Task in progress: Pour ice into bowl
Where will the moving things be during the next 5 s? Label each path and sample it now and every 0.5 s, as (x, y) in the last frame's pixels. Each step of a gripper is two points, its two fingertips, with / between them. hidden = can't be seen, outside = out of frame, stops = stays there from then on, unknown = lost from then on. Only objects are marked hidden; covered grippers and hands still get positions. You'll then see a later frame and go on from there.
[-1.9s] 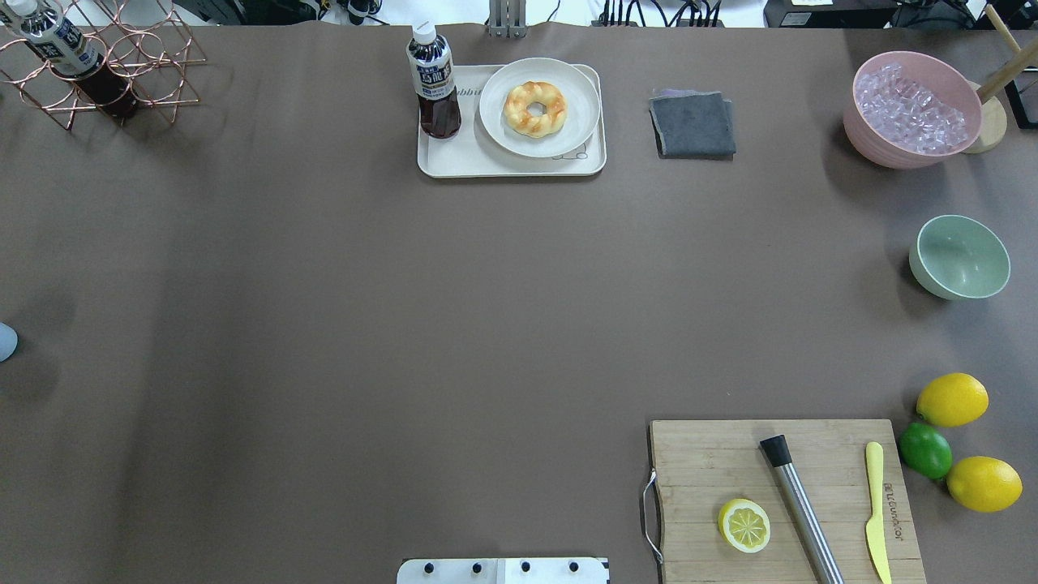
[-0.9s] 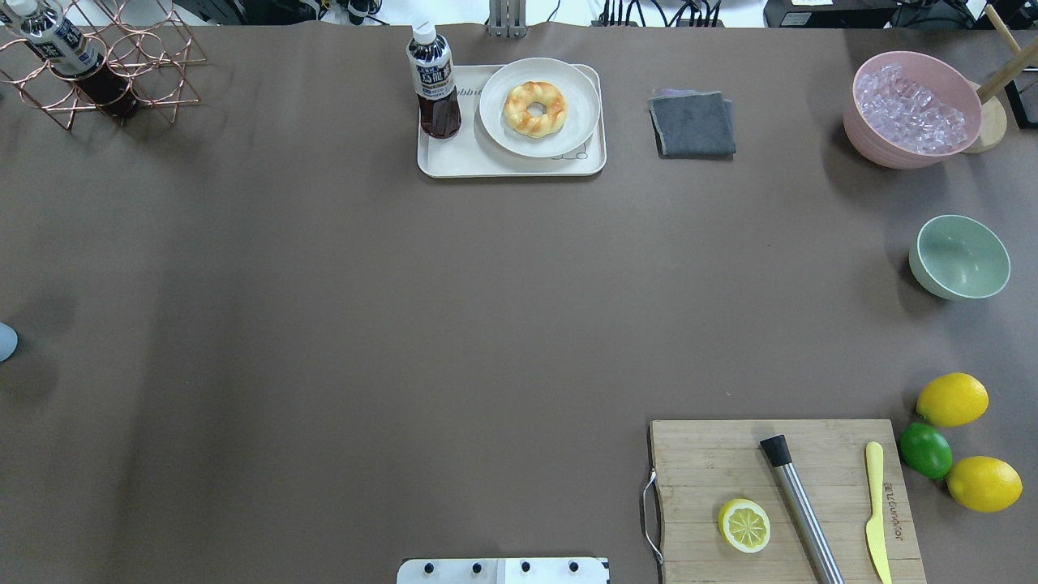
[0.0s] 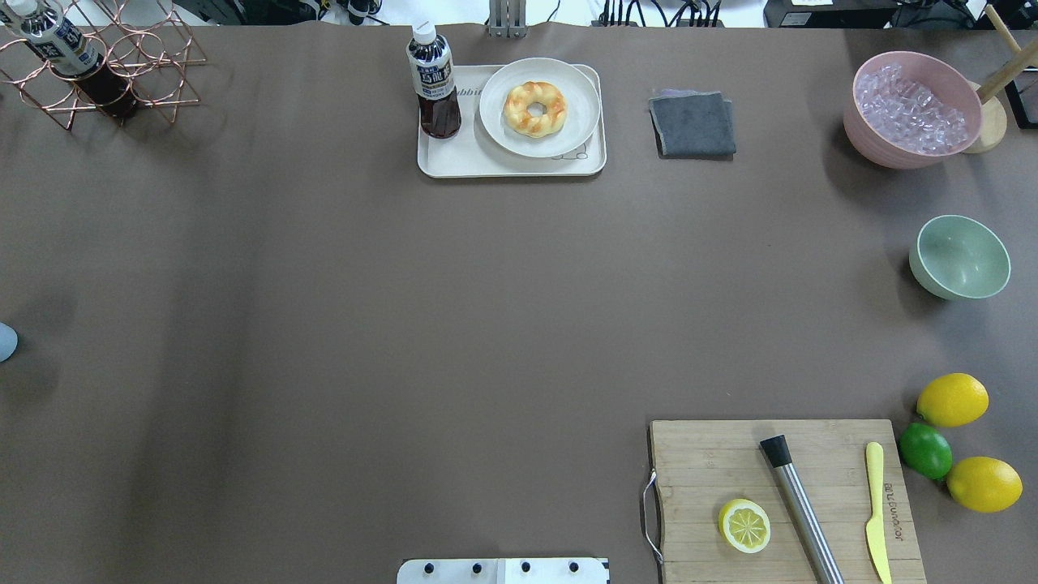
green bowl: (958, 258) (958, 258) (958, 258) (958, 258) (958, 258) (958, 258) (958, 258) (950, 257) (938, 231) (922, 189) (892, 151)
robot's left gripper: outside outside outside outside outside outside outside outside outside outside/(11, 313) outside/(15, 305)
robot's right gripper: outside (996, 164)/outside (971, 180)/(1029, 175) (958, 208)/(1013, 201) (962, 238)/(1015, 228) (966, 255)/(1013, 245) (969, 259)/(1000, 253) (976, 253)/(980, 252) (961, 227)/(964, 226) (954, 184)/(957, 184) (934, 142)/(937, 142)

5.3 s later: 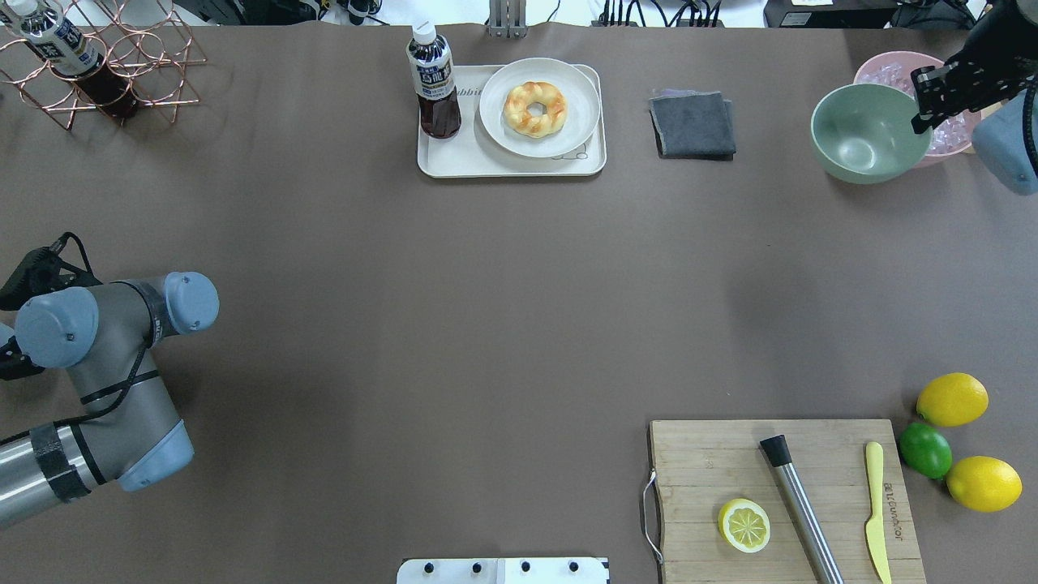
green bowl: (869, 133) (776, 127) (655, 140) (552, 182) (473, 207) (425, 226) (416, 246) (408, 267) (412, 266) (420, 258) (423, 255)
robot's left gripper: outside/(15, 307) outside/(11, 307) outside/(0, 309) outside outside outside outside outside outside/(24, 261) (4, 292)/(33, 254) (41, 264)/(71, 225)
robot's right gripper: (908, 129)/(911, 129) (819, 124)/(823, 125) (701, 141)/(705, 142) (602, 183)/(606, 183) (514, 223)/(518, 223) (463, 227)/(466, 227) (451, 247)/(455, 247) (445, 272)/(448, 272) (448, 250)/(460, 252) (432, 224)/(487, 230) (495, 132)/(563, 136)

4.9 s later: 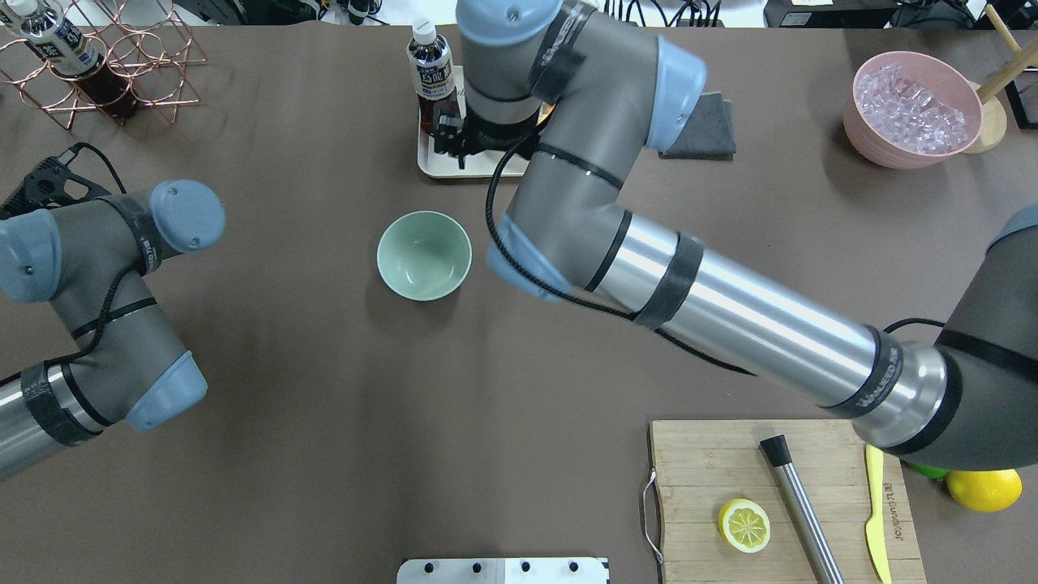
light blue cup: hidden hidden hidden hidden hidden (441, 221) (453, 233) (466, 246) (475, 255) (463, 236) (452, 216)
robot's left gripper: (27, 273)/(57, 235) (94, 254)/(126, 214) (204, 257)/(237, 216) (342, 250)/(373, 207) (392, 242)/(420, 201) (423, 239)/(443, 195) (466, 241)/(480, 197) (483, 250)/(492, 204) (481, 285)/(486, 240) (481, 269)/(479, 223) (472, 238)/(463, 191)
robot's right gripper: (462, 163)/(529, 170) (619, 90)/(687, 86) (817, 89)/(879, 82) (961, 114)/(1025, 109) outside outside stops

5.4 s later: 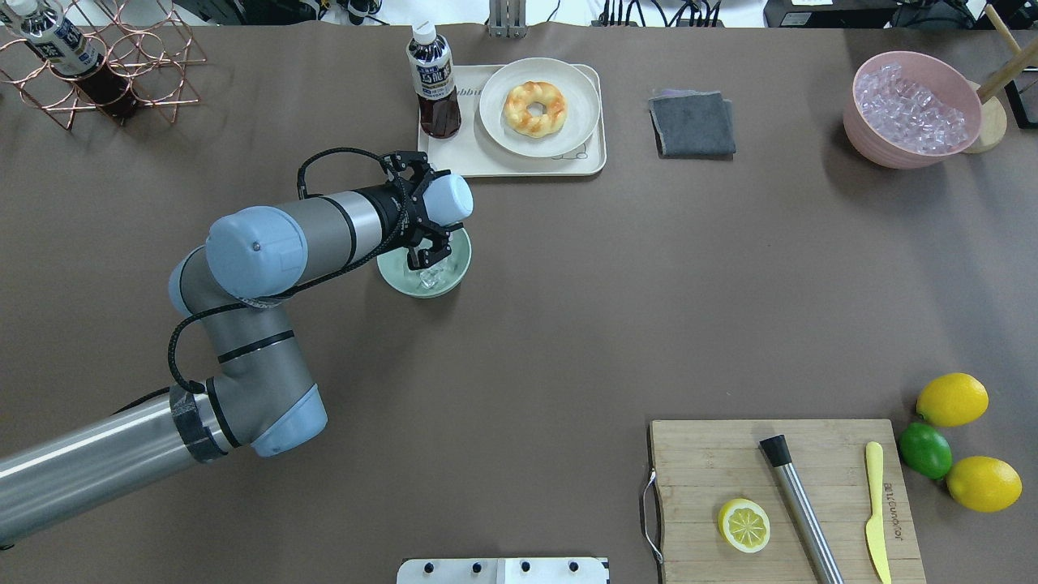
light blue cup: (443, 201) (359, 155) (229, 141) (81, 188) hidden hidden hidden hidden hidden hidden hidden
robot's left gripper: (459, 222)/(448, 176) (385, 190)/(380, 142) (235, 152)/(234, 100) (68, 217)/(76, 170) outside outside outside outside outside outside outside
robot's right gripper: outside outside outside outside outside (993, 102)/outside (796, 82)/(869, 85) (617, 161)/(682, 166) (488, 234)/(551, 238) (428, 261)/(490, 264) (431, 259)/(490, 262)

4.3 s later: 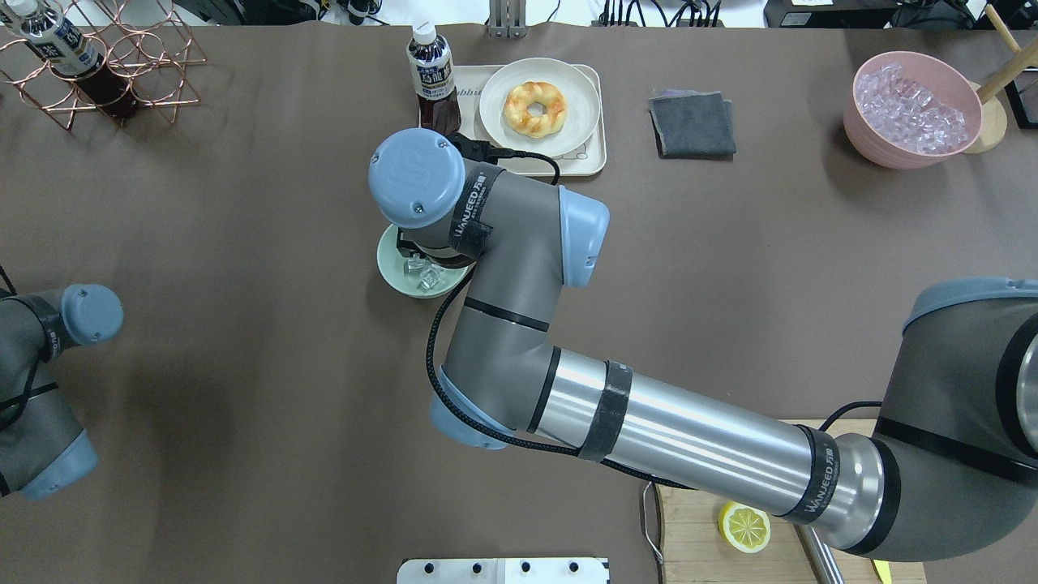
green bowl: (423, 255) (423, 255) (423, 255) (423, 255) (420, 252) (420, 242) (436, 215) (519, 188) (632, 172) (766, 169) (872, 176)
clear ice cubes: (428, 264) (428, 264) (428, 264) (428, 264) (424, 261) (424, 251) (438, 226) (516, 199) (624, 184) (752, 182) (856, 189)
robot's right gripper: (436, 255)/(499, 259) (429, 262)/(489, 265) (441, 247)/(498, 251) (448, 246)/(498, 249) (453, 250)/(473, 252) (455, 250)/(460, 251) (473, 216)/(476, 216) (534, 180)/(537, 180) (665, 166)/(668, 166) (793, 160)/(796, 159) (898, 165)/(901, 164)

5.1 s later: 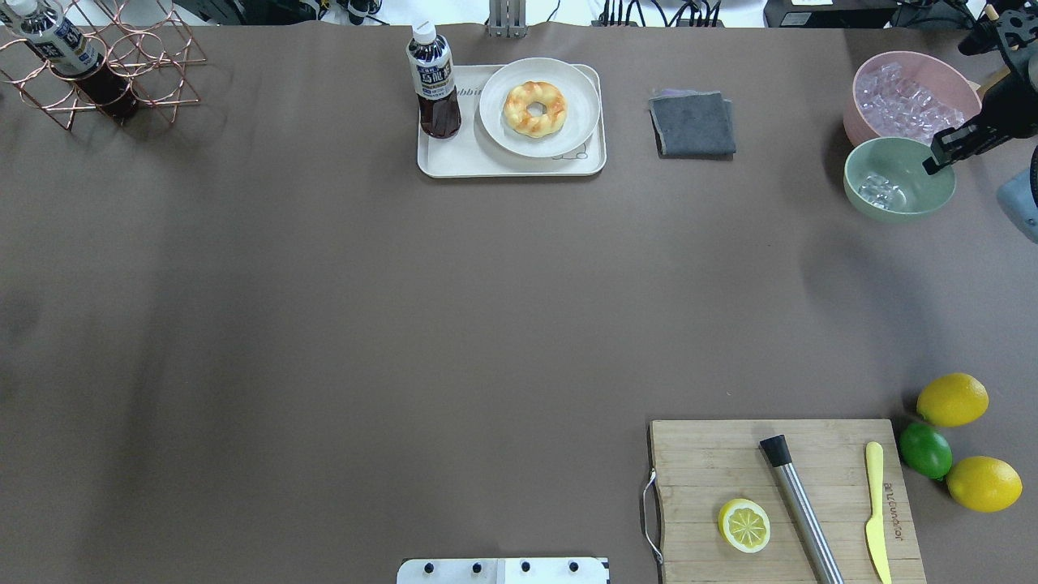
green bowl: (898, 178) (951, 210) (986, 235) (990, 246) (992, 255) stops
clear ice cubes: (882, 191) (931, 221) (964, 246) (969, 256) stops
robot's right gripper: (916, 169)/(919, 168) (968, 198)/(970, 197) (999, 223)/(1001, 223) (1008, 238)/(1010, 237) (1004, 241)/(1007, 240) (996, 237)/(1008, 233) (991, 236)/(1015, 227) (982, 213)/(1030, 199) (1012, 170)/outside outside outside

